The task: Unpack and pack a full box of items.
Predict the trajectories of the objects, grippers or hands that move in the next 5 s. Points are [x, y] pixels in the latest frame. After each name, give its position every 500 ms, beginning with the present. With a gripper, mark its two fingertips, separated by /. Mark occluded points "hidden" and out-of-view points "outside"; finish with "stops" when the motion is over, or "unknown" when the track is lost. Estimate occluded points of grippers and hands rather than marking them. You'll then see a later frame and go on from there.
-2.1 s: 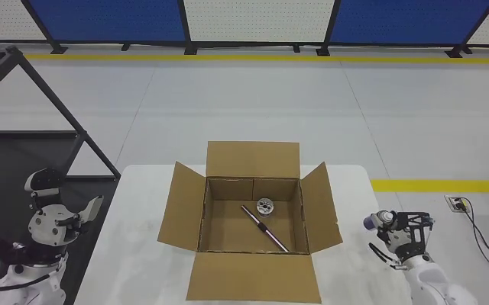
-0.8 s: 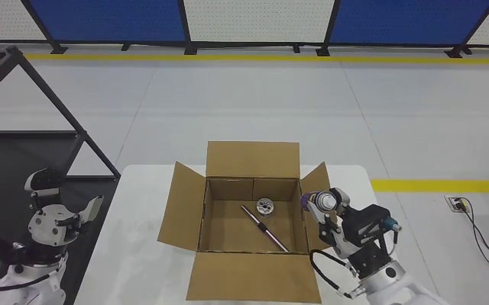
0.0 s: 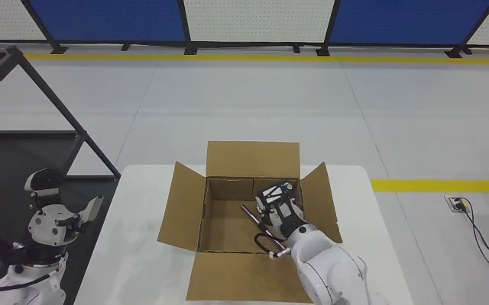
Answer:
purple spray can: [272, 207] hidden hidden hidden hidden hidden hidden hidden hidden [279, 218] [279, 218]
robot's left gripper: [43, 169]/[102, 200] [43, 169]/[102, 200] [43, 169]/[102, 200] [43, 169]/[102, 200] [43, 169]/[102, 200] [43, 169]/[102, 200] [43, 169]/[102, 200] [43, 169]/[102, 200] [43, 169]/[102, 200] [55, 172]/[101, 204] [94, 185]/[120, 224]
robot's right gripper: [258, 196]/[270, 190] [266, 210]/[277, 204] [268, 207]/[279, 203] [267, 204]/[278, 202] [271, 206]/[282, 204] [268, 208]/[285, 204] [265, 210]/[291, 203] [251, 223]/[296, 204] [248, 224]/[295, 204] [228, 241]/[278, 202] [297, 212]/[351, 184]

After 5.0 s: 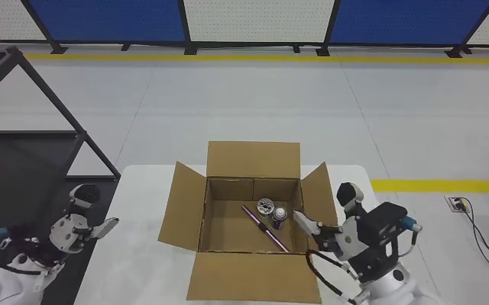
robot's left gripper: [90, 184]/[117, 222] [114, 195]/[138, 233] [117, 199]/[139, 230] [121, 199]/[142, 229] [120, 197]/[143, 222] [124, 196]/[154, 217] [149, 194]/[179, 221] [173, 190]/[203, 223] [197, 189]/[227, 226] [206, 189]/[236, 226] [211, 195]/[239, 233]
robot's right gripper: [290, 215]/[344, 184] [341, 202]/[395, 189] [337, 207]/[378, 203] [327, 213]/[355, 218] [310, 216]/[328, 216] [279, 219]/[298, 216] [270, 215]/[286, 216] [272, 214]/[285, 216] [266, 194]/[279, 206] [263, 199]/[278, 210] [254, 208]/[275, 217]

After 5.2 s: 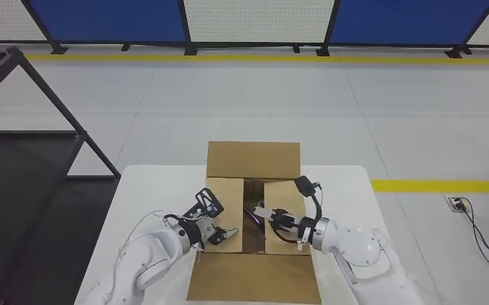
robot's left gripper: [211, 197]/[239, 234] [209, 194]/[238, 231] [203, 192]/[233, 230] [207, 199]/[234, 239] [208, 196]/[236, 236] [192, 182]/[225, 221] [120, 162]/[163, 188] [89, 166]/[132, 185] [77, 167]/[120, 177] [81, 166]/[123, 171] [82, 167]/[123, 172]
robot's right gripper: [254, 209]/[275, 218] [253, 209]/[273, 218] [257, 209]/[272, 216] [264, 242]/[270, 233] [269, 265]/[274, 245] [280, 294]/[280, 261] outside/[312, 277] outside/[331, 276] outside/[333, 296] outside [296, 301]/[289, 265]

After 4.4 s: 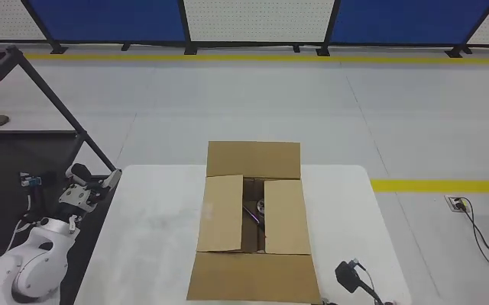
cardboard box: [253, 220] [253, 214] [254, 209] stops
robot's left gripper: [80, 167]/[122, 172] [82, 167]/[123, 172] [82, 167]/[123, 172] [110, 151]/[149, 165] [120, 146]/[157, 165] [157, 144]/[178, 157] [180, 156]/[196, 151] [186, 159]/[203, 154] [199, 159]/[217, 155] [205, 159]/[224, 154] [209, 153]/[224, 154]
robot's right gripper: outside outside/[292, 280] [275, 239]/[277, 227] [266, 233]/[271, 224] [262, 236]/[267, 226] [264, 232]/[267, 223] [266, 222]/[269, 217] [270, 221]/[271, 217] [273, 225]/[275, 220] stops

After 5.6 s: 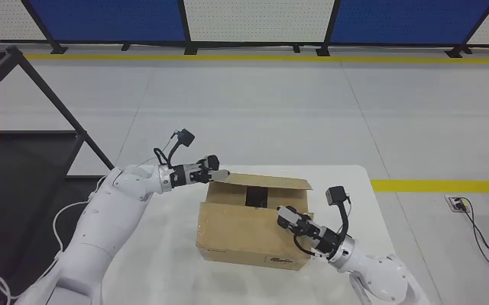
robot's left gripper: [217, 162]/[228, 174] [215, 175]/[225, 188] [214, 180]/[223, 194] [210, 174]/[217, 187] [202, 162]/[205, 173] [199, 160]/[198, 172] [196, 159]/[193, 170] [196, 159]/[194, 170] [184, 164]/[172, 168] [171, 200]/[150, 198] [170, 209]/[152, 200]
robot's right gripper: [279, 208]/[281, 213] [278, 198]/[280, 206] [285, 187]/[287, 204] [291, 185]/[291, 204] [296, 185]/[295, 205] [303, 187]/[300, 208] stops

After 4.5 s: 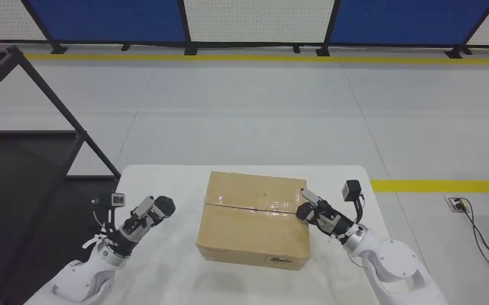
robot's left gripper: [171, 200]/[150, 198] [170, 209]/[152, 200] [179, 233]/[169, 213] [186, 223]/[175, 198] [190, 221]/[178, 197] [187, 220]/[177, 197] [186, 213]/[173, 190] [185, 206]/[171, 183] [185, 200]/[167, 177] [173, 188]/[141, 174] [157, 184]/[117, 176]

